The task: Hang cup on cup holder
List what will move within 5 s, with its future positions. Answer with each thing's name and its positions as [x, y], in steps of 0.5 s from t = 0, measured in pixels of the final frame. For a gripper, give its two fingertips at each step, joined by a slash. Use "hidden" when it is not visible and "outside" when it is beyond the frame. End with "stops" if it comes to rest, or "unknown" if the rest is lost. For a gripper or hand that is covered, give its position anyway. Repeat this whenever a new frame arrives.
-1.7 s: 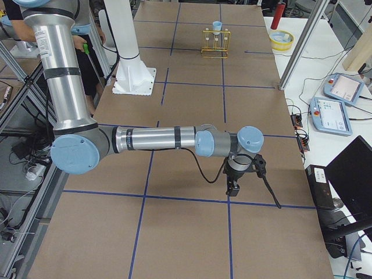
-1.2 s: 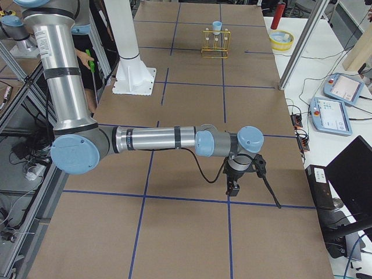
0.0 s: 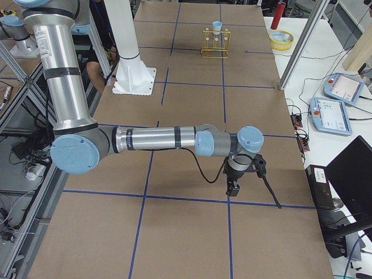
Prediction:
robot's left gripper: [215, 1]/[216, 6] [213, 7]/[216, 11] [210, 17]/[214, 21] [207, 23]/[211, 27] [207, 24]/[211, 28] [209, 26]/[213, 31] [210, 28]/[214, 33] [211, 28]/[215, 33] stops

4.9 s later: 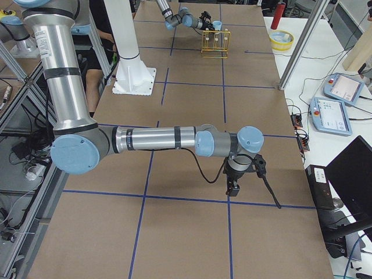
light blue cup: [217, 28] [219, 26] [220, 23] [221, 17] [221, 5] [218, 1] [215, 1] [212, 1] [210, 4] [208, 7] [206, 10]
robot's left gripper: [213, 28]/[217, 33] [214, 28]/[219, 33] [217, 27]/[221, 31] [221, 13]/[225, 16] [220, 2]/[224, 1] [219, 6]/outside [216, 10]/[220, 1] [212, 8]/outside [210, 4]/outside [208, 8]/[209, 3] [208, 15]/[208, 10]

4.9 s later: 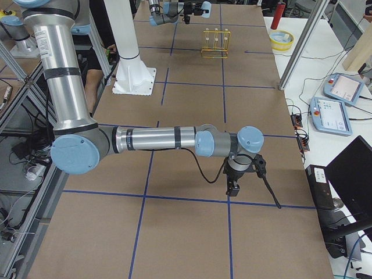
light blue cup: [206, 9] [206, 13] [206, 17] [206, 20] [207, 21] [208, 23] [208, 27] [208, 30] [208, 32] stops
robot's left gripper: [208, 13]/[208, 9] [208, 20]/[208, 15] [207, 24]/[208, 19] [208, 24]/[208, 20] [209, 25]/[209, 20] [210, 27]/[210, 22] [210, 28]/[210, 23] [210, 28]/[210, 22] [212, 26]/[214, 17] [215, 21]/[219, 9] [217, 17]/[222, 4]

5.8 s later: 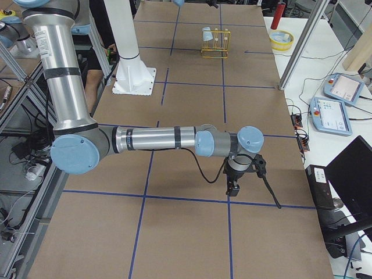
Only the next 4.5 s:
robot's left gripper: [217, 8]/[223, 2] outside outside outside outside outside stops

